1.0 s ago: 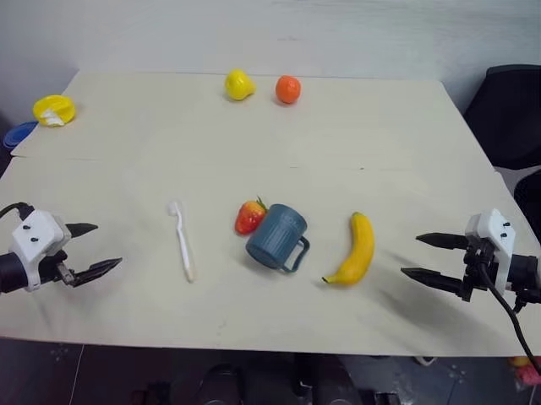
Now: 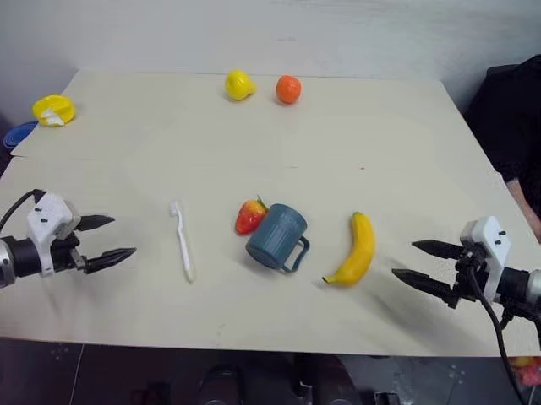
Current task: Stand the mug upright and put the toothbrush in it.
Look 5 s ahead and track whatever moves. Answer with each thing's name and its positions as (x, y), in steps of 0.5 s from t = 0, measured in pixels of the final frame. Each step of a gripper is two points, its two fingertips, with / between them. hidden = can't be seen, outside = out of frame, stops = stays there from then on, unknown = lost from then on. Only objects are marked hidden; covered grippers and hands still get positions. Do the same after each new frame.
yellow banana: (358, 252) (355, 252) (352, 252) (374, 254) (426, 255) (461, 256) (458, 255) (455, 254) (454, 254) (462, 256) (456, 253)
red strawberry: (250, 216) (250, 216) (250, 216) (252, 215) (254, 215) (251, 212) (223, 196) (196, 179) (110, 173) (61, 218) (57, 216)
left gripper: (115, 219)/(137, 249) (185, 204)/(195, 244) (258, 201)/(253, 251) (280, 194)/(273, 244) (265, 175)/(267, 215) (239, 163)/(252, 190) (218, 166)/(224, 184) (196, 168)/(197, 179) (117, 175)/(115, 180) (72, 224)/(72, 230) (128, 220)/(125, 242)
right gripper: (411, 243)/(391, 270) (386, 241)/(369, 253) (357, 250)/(349, 248) (370, 245)/(367, 238) (430, 221)/(427, 214) (462, 176)/(418, 201) (424, 185)/(388, 217) (385, 194)/(358, 233) (349, 199)/(331, 242) (323, 194)/(314, 238) (314, 215)/(307, 241)

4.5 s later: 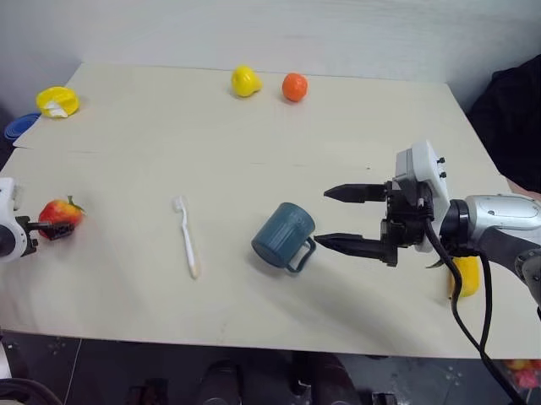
yellow banana: (462, 256) (456, 253) (451, 250) (445, 247) (443, 246) (445, 246) (443, 246) (444, 246) (444, 248) (449, 252) (452, 255)
red strawberry: (61, 218) (57, 216) (54, 215) (49, 216) (45, 218) (44, 217) (44, 218) (46, 218) (50, 217) (58, 214) (63, 211)
blue mug: (284, 236) (280, 236) (276, 236) (267, 234) (275, 233) (281, 185) (265, 199) (263, 200) (266, 202) (272, 202) (275, 202)
white toothbrush: (187, 236) (183, 238) (178, 240) (174, 242) (172, 243) (172, 242) (171, 243) (172, 242) (175, 242) (185, 240) (190, 236)
left gripper: (72, 224)/(72, 230) (128, 220)/(125, 242) (184, 215)/(177, 255) (221, 212)/(212, 262) (218, 209)/(212, 257) (199, 195)/(204, 236) (190, 181)/(202, 219) (170, 195)/(188, 219) (180, 226)/(183, 223) (191, 228)/(194, 225) (198, 226)/(200, 224)
right gripper: (323, 194)/(314, 238) (314, 215)/(307, 241) (305, 236)/(301, 243) (290, 236)/(287, 240) (293, 227)/(292, 232) (304, 171)/(301, 177) (299, 182)/(292, 189) (334, 187)/(317, 209) (332, 165)/(319, 209) (338, 174)/(319, 218) (344, 187)/(322, 231)

